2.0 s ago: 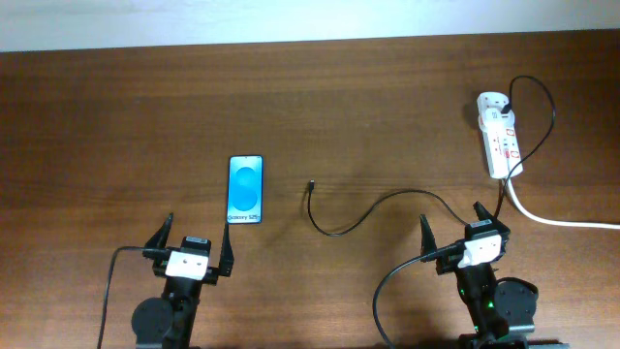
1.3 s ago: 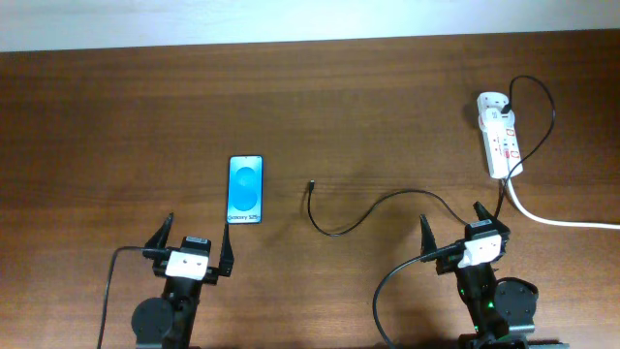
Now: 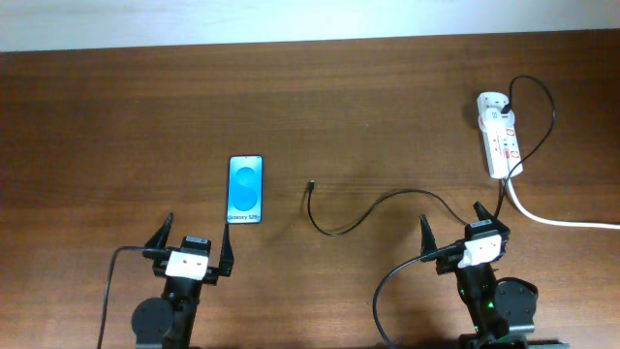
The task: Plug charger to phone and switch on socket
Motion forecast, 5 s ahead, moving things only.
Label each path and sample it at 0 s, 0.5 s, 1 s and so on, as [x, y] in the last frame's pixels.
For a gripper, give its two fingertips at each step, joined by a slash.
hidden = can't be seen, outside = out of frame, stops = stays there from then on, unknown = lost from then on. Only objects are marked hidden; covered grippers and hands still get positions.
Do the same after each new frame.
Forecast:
robot's left gripper: [172, 216]/[225, 225] [172, 216]/[225, 225] [172, 216]/[225, 225] [172, 216]/[225, 225] [172, 216]/[225, 225] [172, 216]/[225, 225] [172, 216]/[225, 225] [172, 216]/[225, 225] [172, 216]/[225, 225] [169, 217]/[221, 224] [158, 193]/[214, 200]
robot's right gripper: [425, 216]/[476, 203] [425, 216]/[476, 203] [425, 216]/[476, 203] [425, 216]/[476, 203] [425, 216]/[476, 203] [425, 216]/[476, 203] [425, 216]/[476, 203] [425, 216]/[476, 203] [425, 216]/[476, 203] [425, 216]/[476, 203] [440, 196]/[499, 181]

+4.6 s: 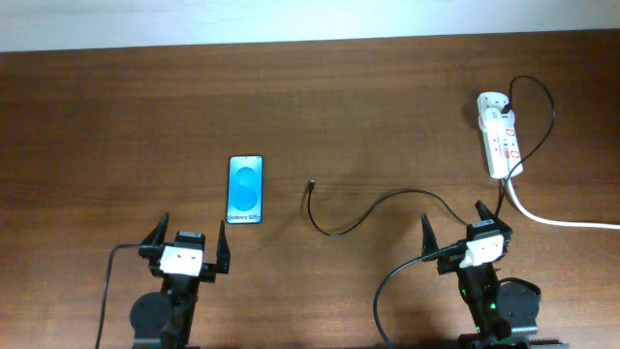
blue-screen smartphone: [245, 189] [245, 189] [245, 189] [245, 189] [245, 189] [245, 189] [243, 190] [241, 190] [254, 169] [280, 162] [291, 170]
robot's left gripper: [168, 216]/[221, 222] [156, 183]/[213, 191] [169, 137]/[223, 150] [198, 130]/[242, 137] [216, 167]/[261, 165] [223, 187]/[265, 187] [225, 185]/[264, 186] [228, 186]/[258, 186] [240, 163]/[270, 161] [263, 154]/[290, 140] [281, 171]/[304, 148]
robot's right gripper: [426, 215]/[477, 202] [443, 190]/[504, 175] [443, 169]/[503, 151] [413, 149]/[460, 138] [396, 153]/[436, 148] [396, 153]/[437, 149] [396, 153]/[436, 149] [396, 153]/[437, 148] [396, 150]/[437, 146] [396, 142]/[437, 144] [400, 139]/[443, 142]

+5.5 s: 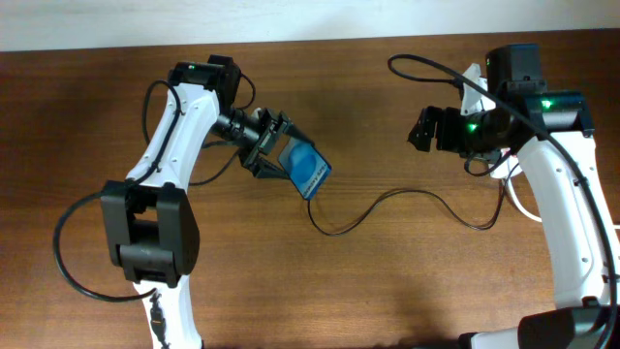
blue-screen smartphone: [303, 166] [312, 159] [321, 145] [323, 137] [308, 152] [287, 159] [286, 159] [287, 159] [286, 158] [289, 156] [291, 156]
robot's left gripper: [293, 173]/[311, 143] [303, 169]/[317, 135] [312, 160]/[322, 122] [316, 153]/[323, 113] [298, 165]/[311, 132] [274, 172]/[287, 142] [273, 172]/[286, 141] [272, 172]/[285, 141] [272, 172]/[285, 141] [280, 170]/[292, 139] [282, 169]/[294, 138]
robot's right gripper: [412, 135]/[458, 144] [412, 136]/[458, 147] [414, 137]/[460, 147] [414, 136]/[460, 146] [408, 133]/[452, 144] [386, 119]/[415, 130] [400, 133]/[422, 140] [330, 144]/[349, 152] [297, 157]/[311, 163] [295, 154]/[306, 158] [297, 154]/[304, 157]

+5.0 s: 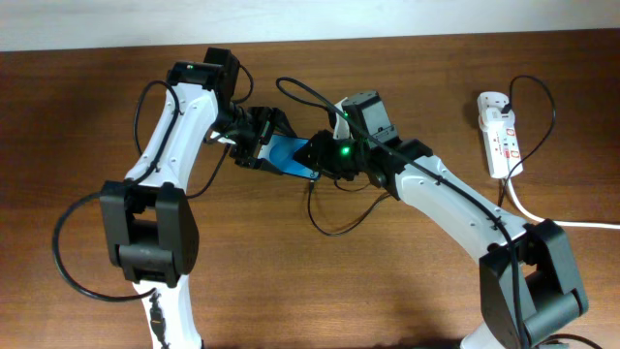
blue-screen smartphone: [291, 156] [292, 156] [296, 161] [318, 146] [418, 110] [430, 102] [366, 115] [338, 103] [328, 102] [329, 102] [331, 97]
robot's left gripper: [282, 169]/[294, 138] [282, 169]/[294, 138] [282, 174]/[297, 131] [279, 172]/[301, 130] [293, 139]/[315, 100] [302, 115]/[321, 79] [304, 107]/[321, 73] [315, 89]/[328, 65] [326, 78]/[331, 68] [329, 80]/[334, 70] [332, 76]/[333, 74]
robot's right gripper: [297, 154]/[304, 157] [298, 155]/[301, 156] [301, 158]/[302, 159] [327, 142]/[327, 143] [450, 118]/[451, 119] [436, 112]/[436, 112] [371, 119]/[370, 119] [333, 107]/[333, 107] stops

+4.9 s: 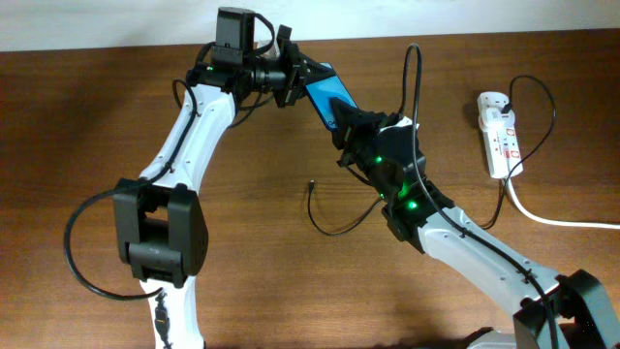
blue-screen smartphone: [330, 97] [332, 101] [263, 119] [245, 124] [224, 129] [223, 130] [223, 130] [236, 114] [247, 108] [256, 107] [262, 108]
black charger cable: [441, 199] [441, 199] [441, 199] [441, 199] [441, 199] [441, 199] [441, 199] [432, 192] [418, 190] [408, 187] [405, 186]
robot's left gripper: [332, 76]/[333, 74] [336, 78]/[337, 76] [268, 95]/[269, 94] [249, 98]/[250, 98] [225, 104]/[225, 103] [223, 106]/[224, 105] [223, 106]/[224, 105] [237, 88]/[237, 87] [250, 75]/[250, 75] [265, 76]/[265, 75] [269, 77]/[269, 76]
robot's right gripper: [333, 103]/[333, 103] [335, 95]/[331, 114] [315, 125]/[342, 146] [309, 153]/[352, 154] [311, 193]/[327, 197] [308, 189]/[317, 192] [313, 192]/[313, 192] [319, 164]/[319, 164] [289, 172]/[290, 172] [274, 175]/[274, 175] [274, 174]/[275, 174]

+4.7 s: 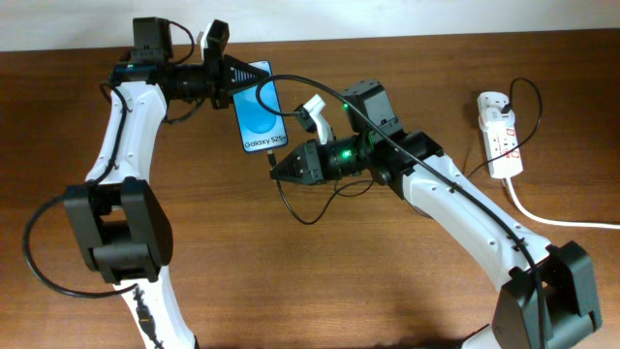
robot's left gripper: [268, 77]/[268, 76] [269, 77]/[269, 76] [280, 80]/[280, 79] [267, 77]/[267, 76] [267, 77]/[267, 76] [267, 77]/[267, 76] [267, 76]/[267, 75] [272, 77]/[272, 76] [277, 78]/[277, 77] [283, 79]/[283, 78] [282, 79]/[283, 78]

